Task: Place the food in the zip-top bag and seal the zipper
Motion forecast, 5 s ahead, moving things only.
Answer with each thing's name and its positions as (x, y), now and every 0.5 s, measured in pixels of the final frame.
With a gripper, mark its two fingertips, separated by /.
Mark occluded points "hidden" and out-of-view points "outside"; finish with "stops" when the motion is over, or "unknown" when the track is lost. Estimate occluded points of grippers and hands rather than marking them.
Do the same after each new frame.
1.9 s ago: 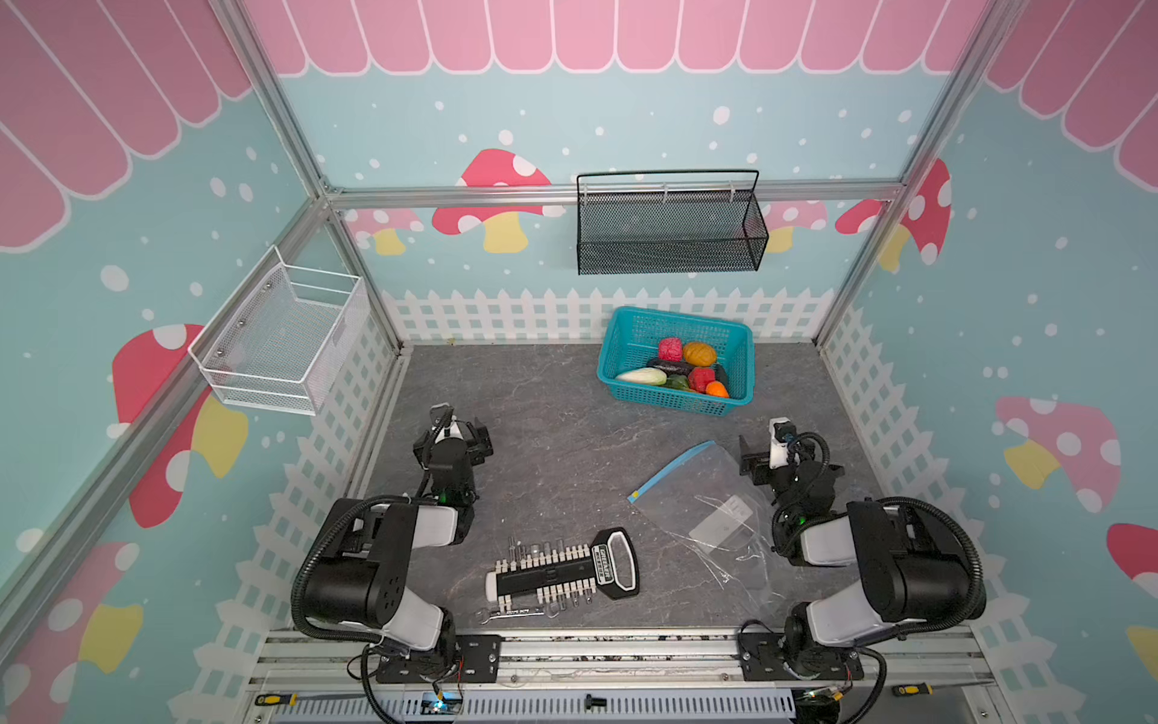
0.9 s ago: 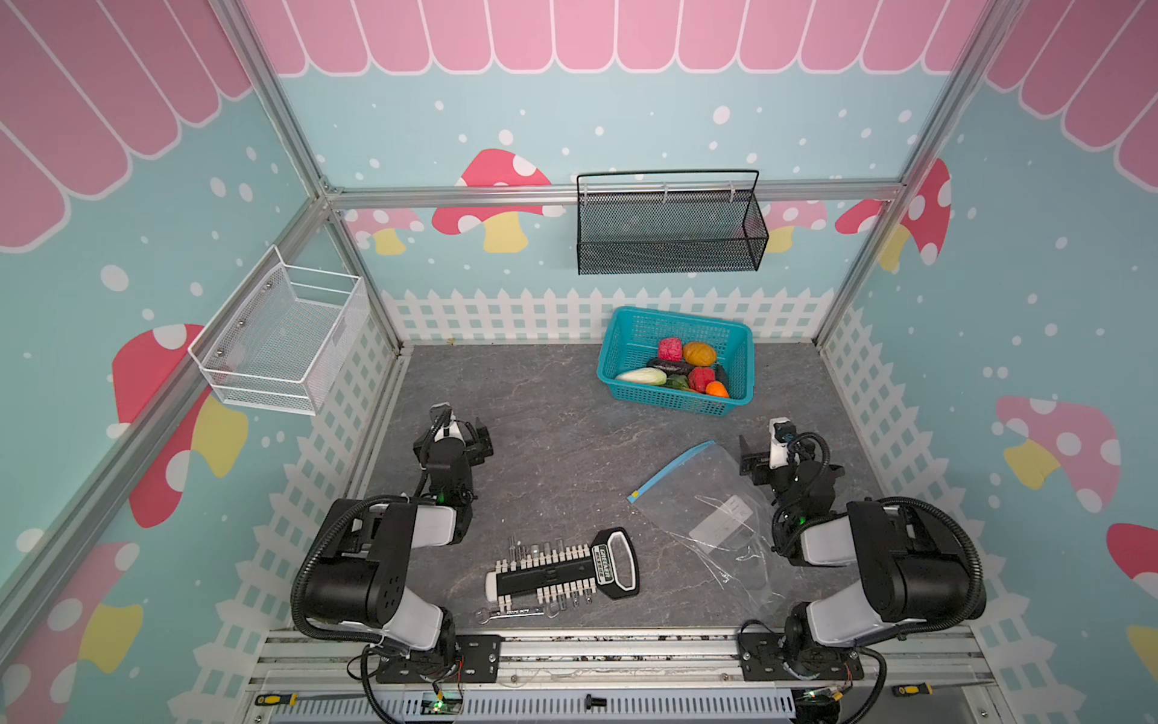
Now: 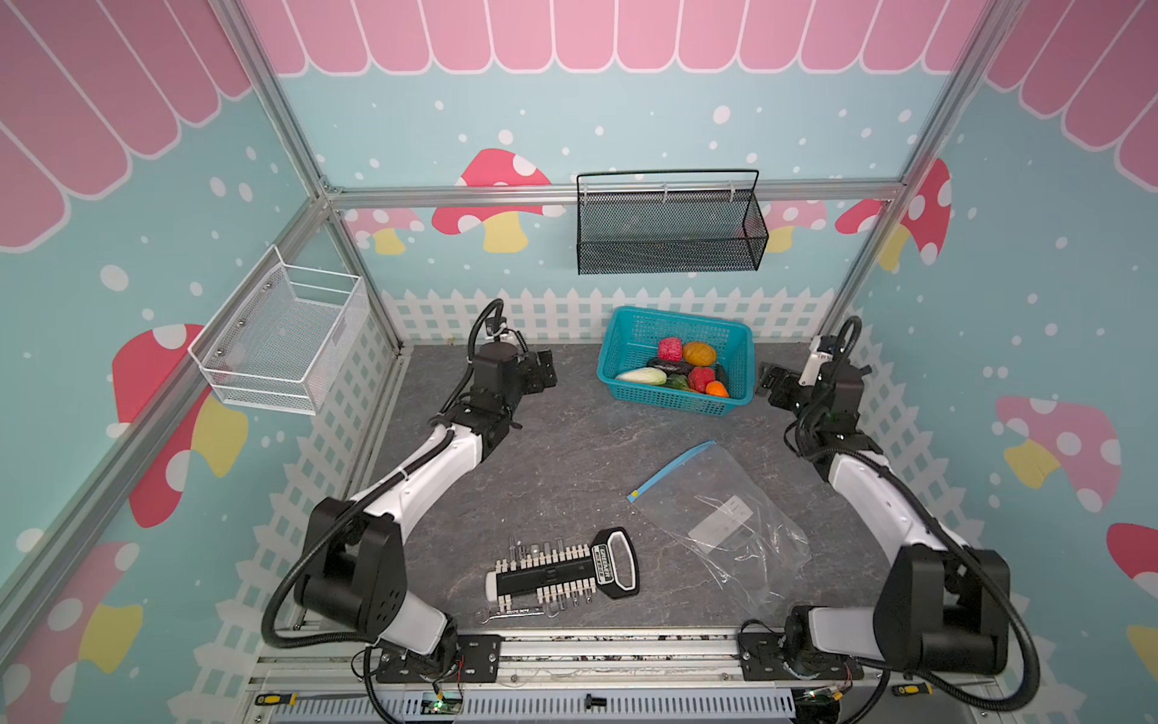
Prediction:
teal plastic basket: (677, 360) (677, 360) (680, 360) (655, 360) (630, 360) stops
clear zip-top bag with blue zipper: (722, 523) (722, 523) (722, 523) (722, 523) (722, 523) (722, 523) (722, 523) (722, 523) (729, 514) (731, 487) (740, 472)
round pink-red fruit: (669, 349) (669, 349) (671, 349) (645, 350) (619, 351) stops
yellow-orange oval fruit: (700, 355) (700, 355) (702, 355) (675, 352) (648, 349) stops
long white vegetable: (642, 376) (642, 376) (646, 376) (623, 379) (601, 382) stops
small orange: (717, 389) (717, 389) (718, 389) (696, 386) (673, 382) stops
red bell pepper: (702, 378) (702, 378) (704, 376) (680, 375) (657, 373) stops
dark eggplant: (669, 367) (669, 367) (671, 366) (647, 367) (622, 367) stops
robot's left gripper: (505, 360)/(548, 353) (569, 349)/(603, 340) (606, 362)/(635, 354) (591, 376)/(621, 367) (566, 382)/(596, 370) (557, 383)/(588, 370) (543, 391)/(578, 379) (600, 438)/(637, 434) (602, 452)/(638, 446) (603, 452)/(639, 446) (628, 466)/(660, 464)
robot's right gripper: (768, 361)/(807, 377) (747, 355)/(777, 372) (730, 361)/(752, 371) (706, 349)/(727, 357) (680, 351)/(701, 358) (680, 349)/(706, 358) (714, 369)/(751, 383) (717, 485)/(752, 510) (731, 503)/(773, 530) (721, 470)/(764, 483) (735, 450)/(777, 464)

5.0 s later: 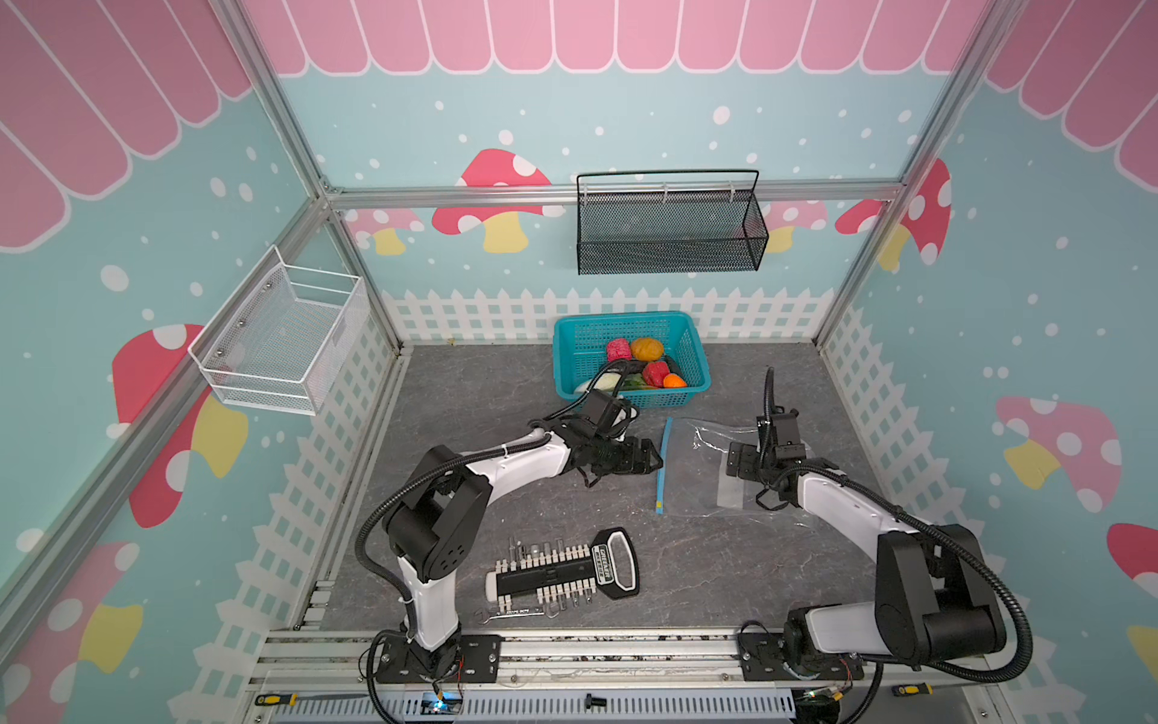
clear zip-top bag with blue zipper: (740, 472) (740, 472) (740, 472) (740, 472) (740, 472) (740, 472) (743, 472) (732, 468) (727, 460) stops
robot's left gripper: (628, 466)/(660, 464) (580, 480)/(611, 471) (571, 484)/(602, 473) (568, 483)/(600, 472) (568, 483)/(600, 472) (567, 487)/(599, 475) (572, 481)/(603, 469) (603, 473)/(630, 461) (634, 473)/(653, 466) (658, 462)/(664, 460) (664, 461)/(664, 461)
robot's right gripper: (735, 450)/(777, 464) (684, 459)/(722, 469) (659, 464)/(675, 465) (653, 459)/(671, 460) (665, 463)/(675, 463) (673, 467)/(673, 467) (679, 462)/(679, 462) (668, 468)/(668, 468) (670, 459)/(670, 459) (672, 454)/(673, 454) (673, 448)/(680, 449)

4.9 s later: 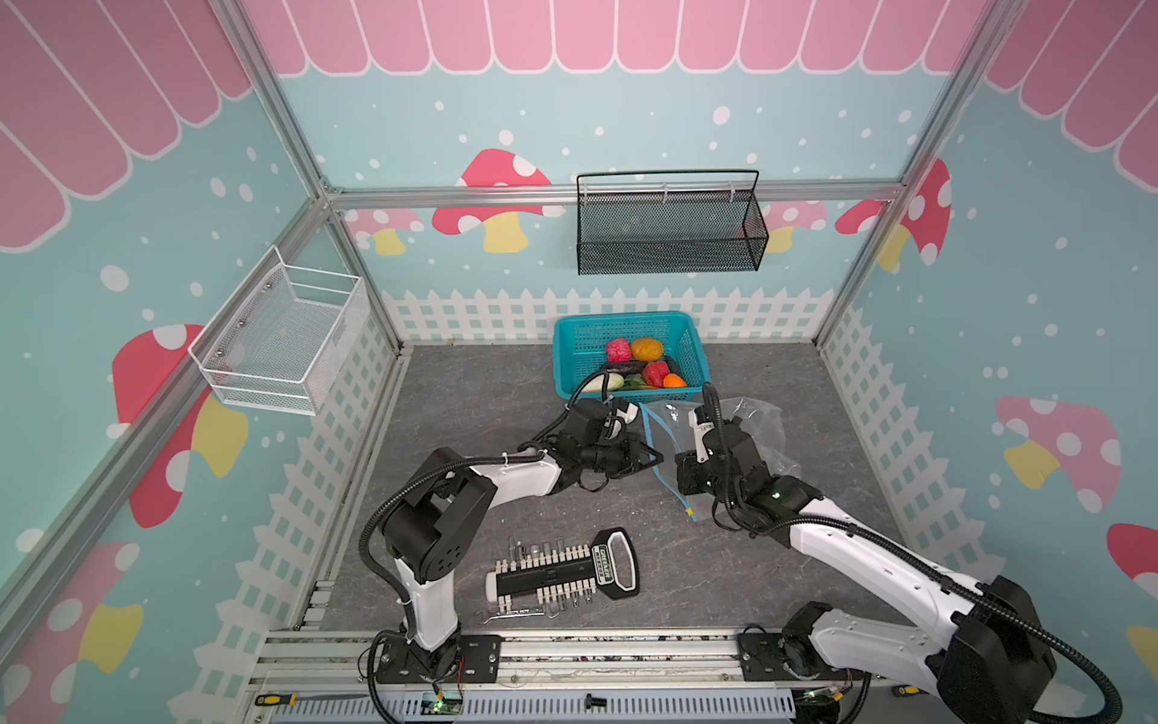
teal plastic basket: (630, 360) (630, 360) (630, 360) (630, 360) (630, 360) (630, 360) (630, 360) (630, 360) (622, 365) (585, 385) (570, 394)
round pink-red fruit: (619, 351) (619, 351) (619, 351) (619, 351) (619, 351) (619, 351) (619, 351) (619, 351) (613, 355) (583, 373) (563, 382)
yellow-orange oval fruit: (648, 349) (648, 349) (648, 349) (648, 349) (648, 349) (648, 349) (648, 349) (648, 349) (642, 355) (612, 375) (596, 382)
long white vegetable: (601, 382) (601, 382) (601, 382) (601, 382) (601, 382) (601, 382) (601, 382) (601, 382) (592, 385) (555, 405) (541, 418)
small orange: (673, 382) (673, 382) (673, 382) (673, 382) (673, 382) (673, 382) (673, 382) (673, 382) (663, 389) (625, 415) (613, 423)
red bell pepper: (657, 373) (657, 373) (657, 373) (657, 373) (657, 373) (657, 373) (657, 373) (657, 373) (649, 379) (616, 401) (603, 409)
dark eggplant: (622, 367) (622, 367) (622, 367) (622, 367) (622, 367) (622, 367) (622, 367) (622, 367) (616, 372) (583, 391) (567, 400)
robot's left gripper: (663, 460)/(663, 460) (671, 463)/(672, 463) (675, 464)/(675, 464) (675, 463)/(676, 463) (677, 463)/(677, 463) (661, 469)/(671, 465) (614, 410)/(634, 403) (595, 363)/(616, 357) (566, 382)/(588, 376) (520, 405)/(542, 396) (517, 415)/(540, 406)
robot's right gripper: (674, 454)/(678, 454) (672, 442)/(688, 443) (674, 436)/(680, 435) (687, 432)/(688, 432) (702, 435)/(702, 435) (695, 438)/(695, 438) (691, 440)/(691, 440) (691, 435)/(691, 435) (688, 432)/(688, 432) stops

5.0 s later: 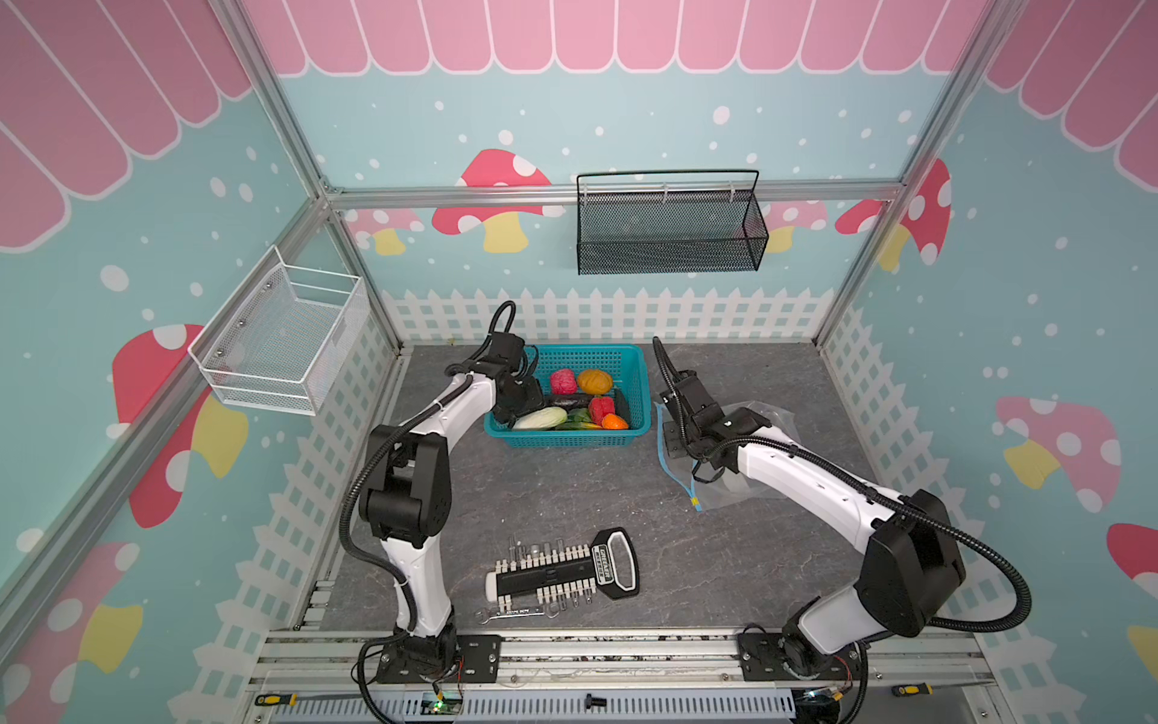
clear zip-top bag with blue zipper: (731, 456) (729, 454) (727, 452) (725, 450) (723, 449) (721, 447) (720, 444) (718, 442) (711, 442) stops
round pink-red fruit: (563, 382) (563, 383) (564, 383) (562, 384) (556, 385) (575, 390) (607, 397) (637, 404) (645, 411) (651, 419) (656, 427)
robot's left gripper: (519, 412)/(543, 403) (548, 373)/(579, 363) (545, 380)/(576, 371) (545, 384)/(567, 377) (545, 386)/(564, 380) (555, 390)/(574, 382) (607, 410)/(625, 401) (625, 407)/(641, 397) (633, 411)/(650, 401) (635, 418)/(652, 409) (640, 425)/(660, 417)
robot's right gripper: (682, 429)/(682, 429) (679, 428)/(679, 428) (677, 427)/(677, 427) (676, 427)/(676, 427) (674, 428)/(674, 428) (668, 420)/(669, 420) (671, 416)/(671, 416) (668, 415)/(668, 415) (668, 409)/(669, 409) stops

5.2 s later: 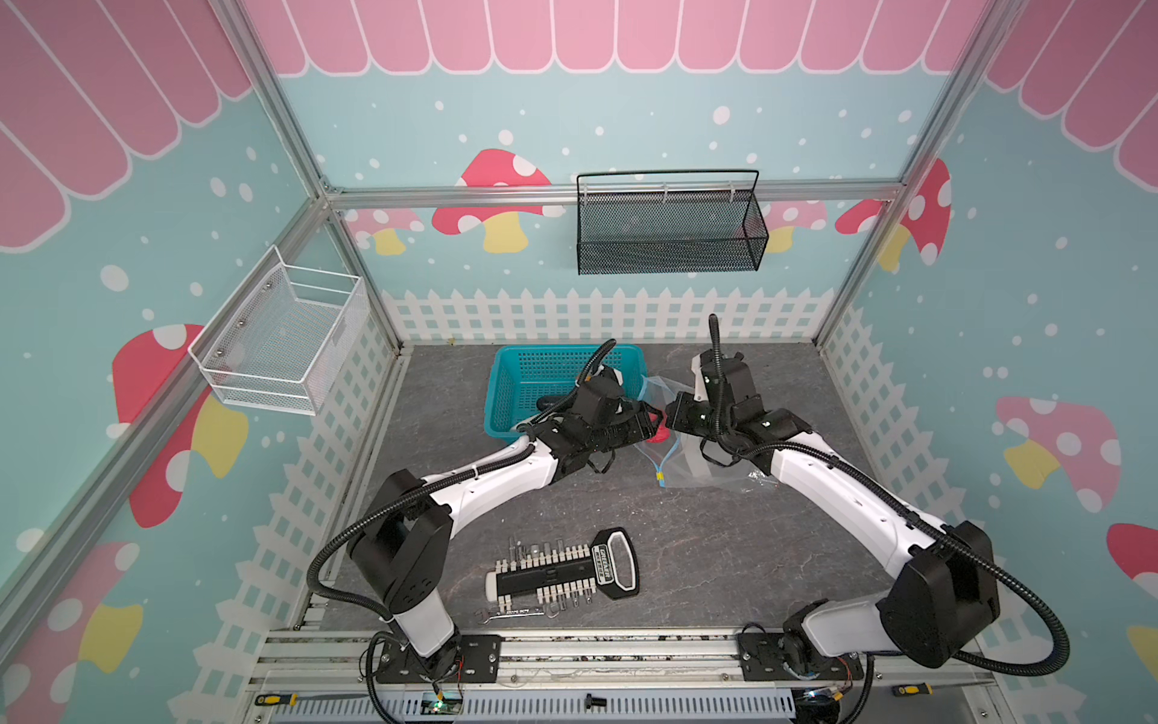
round pink-red fruit: (657, 429) (726, 461) (746, 469) stops
robot's left gripper: (638, 425)/(661, 416) (637, 423)/(663, 414) (622, 404)/(645, 395) (600, 387)/(626, 379) (580, 377)/(615, 370) (575, 374)/(613, 371) (578, 378)/(615, 378) (577, 383)/(614, 385) (582, 382)/(609, 384) (582, 382)/(608, 383) (577, 378)/(602, 375)

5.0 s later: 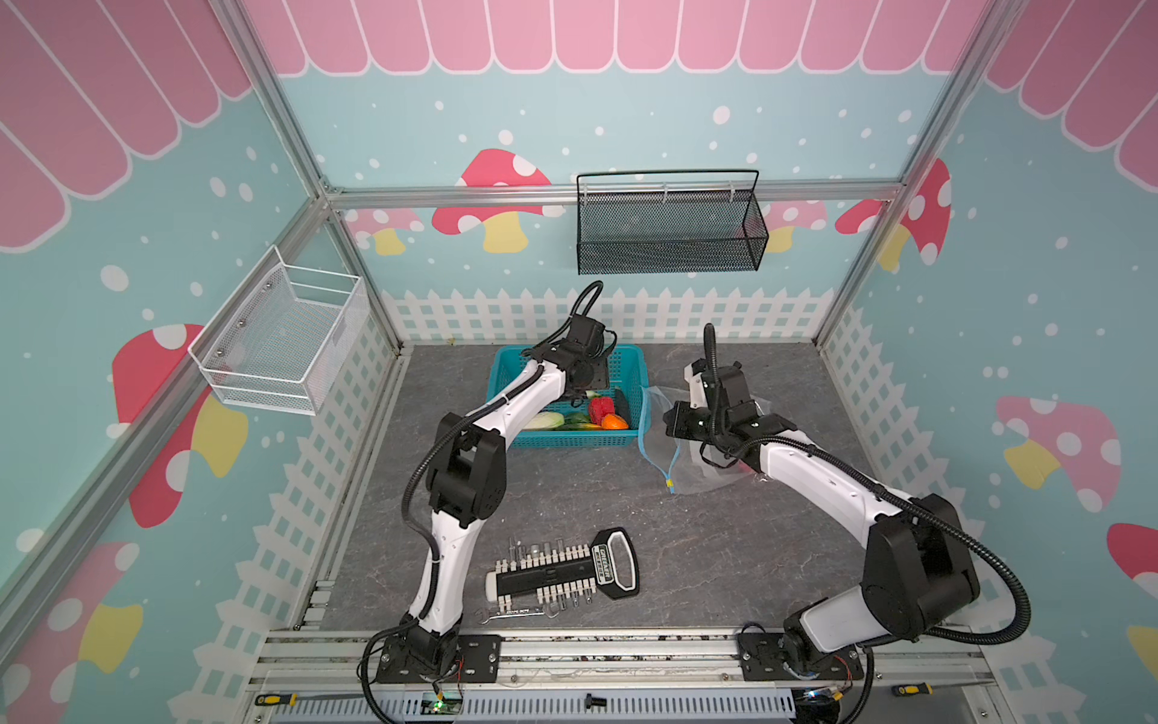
yellow-orange oval fruit: hidden hidden (640, 416) (646, 421) (651, 425) (657, 429) (704, 450) (711, 456) stops
robot's left gripper: (577, 378)/(602, 375) (592, 403)/(618, 398) (627, 421)/(650, 414) (645, 421)/(666, 414) (644, 426)/(665, 419) (644, 433)/(666, 427) (638, 435)/(671, 427) (624, 425)/(662, 422) (580, 396)/(619, 390) (591, 411)/(624, 411) (592, 418)/(627, 421)

